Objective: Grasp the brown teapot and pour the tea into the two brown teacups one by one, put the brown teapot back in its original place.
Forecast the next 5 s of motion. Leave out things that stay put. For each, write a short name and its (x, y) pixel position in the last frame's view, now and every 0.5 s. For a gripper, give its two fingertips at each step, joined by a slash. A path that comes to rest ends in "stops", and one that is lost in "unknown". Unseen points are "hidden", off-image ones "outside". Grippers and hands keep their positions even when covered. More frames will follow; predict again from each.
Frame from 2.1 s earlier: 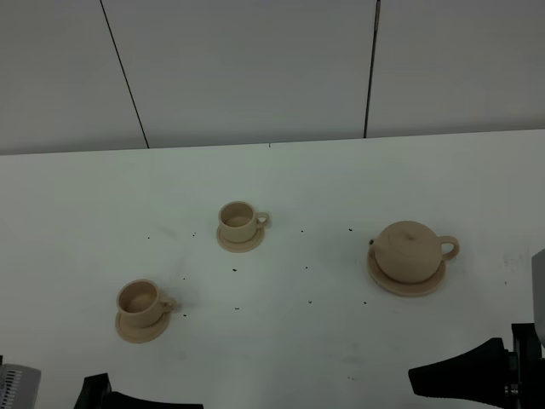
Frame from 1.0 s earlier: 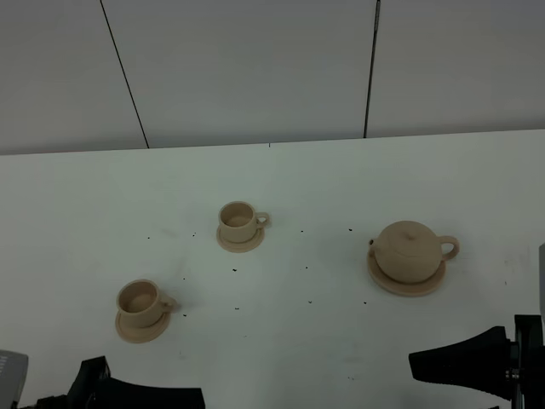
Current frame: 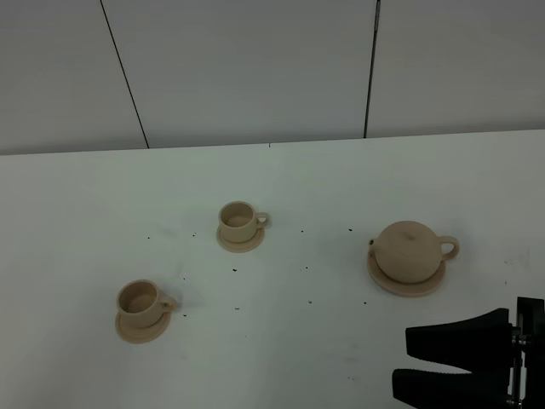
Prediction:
right gripper: (406, 341)/(393, 383) (407, 339)/(394, 382) (408, 338)/(394, 380) (409, 334)/(394, 374) (409, 325)/(394, 360) (410, 298)/(395, 329) (414, 282)/(398, 310) (432, 255)/(412, 282) (438, 200)/(419, 229) (405, 175)/(397, 204) (405, 190)/(410, 222)

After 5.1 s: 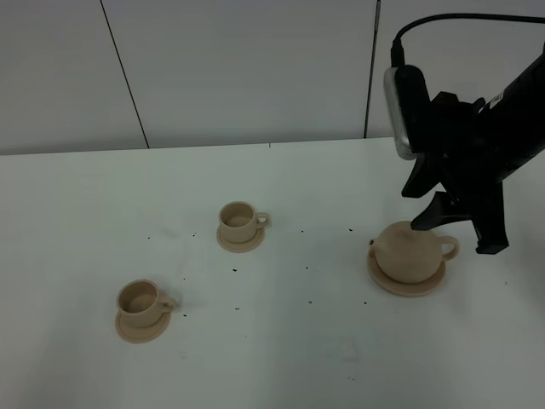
right gripper: (404, 193)/(413, 226) (424, 201)/(433, 229) (444, 208)/(452, 232) (455, 210)/(464, 234) (454, 214)/(466, 237) (448, 217)/(461, 239) (442, 219)/(455, 241) (436, 223)/(448, 245) (431, 228)/(443, 249) (434, 229)/(445, 251) (436, 231)/(446, 253)

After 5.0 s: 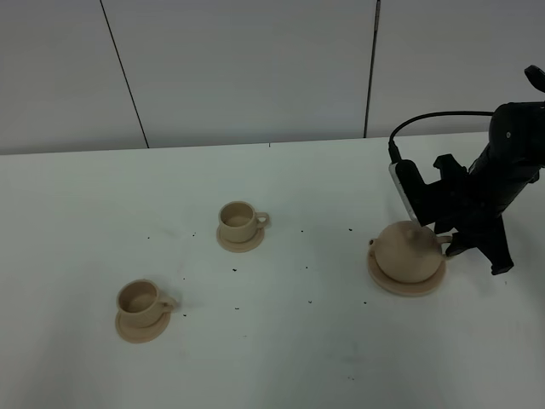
brown teapot: (410, 251) (410, 251) (409, 252) (406, 254) (404, 256) (401, 260) (399, 262) (397, 263) (394, 263) (396, 258) (396, 250)
right gripper: (436, 231)/(446, 253) (437, 232)/(446, 253) (437, 234)/(445, 252) (436, 237)/(443, 252) (435, 240)/(440, 252) (432, 244)/(437, 255) (429, 245)/(434, 256) (427, 245)/(431, 256) (424, 246)/(429, 257) (426, 241)/(430, 252) (426, 234)/(431, 245)

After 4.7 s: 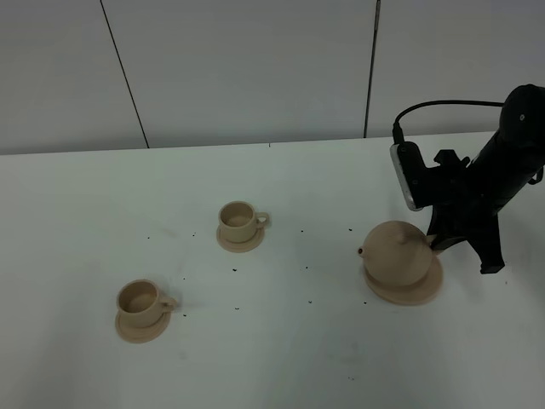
brown teapot: (398, 253) (394, 247) (391, 238) (383, 225) (364, 229) (309, 239) (256, 242) (211, 258) (179, 255) (181, 256) (183, 257)
right gripper: (427, 236)/(432, 247) (425, 232)/(430, 243) (423, 226)/(427, 236) (417, 217)/(418, 226) (398, 220)/(399, 230) (343, 227)/(344, 236) (291, 229)/(292, 239) (244, 244)/(246, 253) (212, 240)/(214, 250) stops

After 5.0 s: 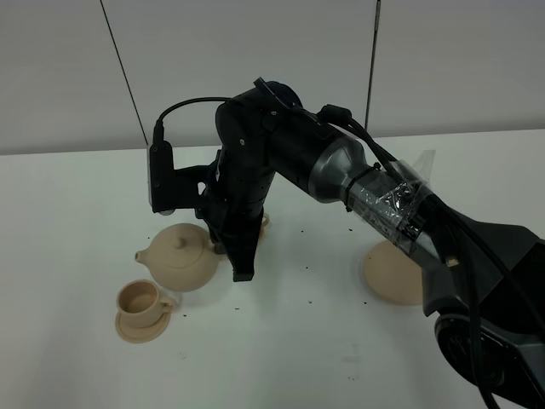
brown teapot: (183, 257) (182, 262) (178, 262) (171, 257) (163, 251) (165, 254) (169, 258) (170, 255) (174, 255) (173, 257) (171, 258)
right gripper: (214, 241)/(216, 251) (212, 243)/(214, 252) (207, 242)/(210, 251) (200, 237)/(203, 245) (193, 231)/(195, 239) (194, 233)/(197, 241) (197, 236)/(199, 244) (198, 233)/(200, 241) (201, 232)/(203, 240) (199, 232)/(201, 241) (196, 233)/(199, 241)

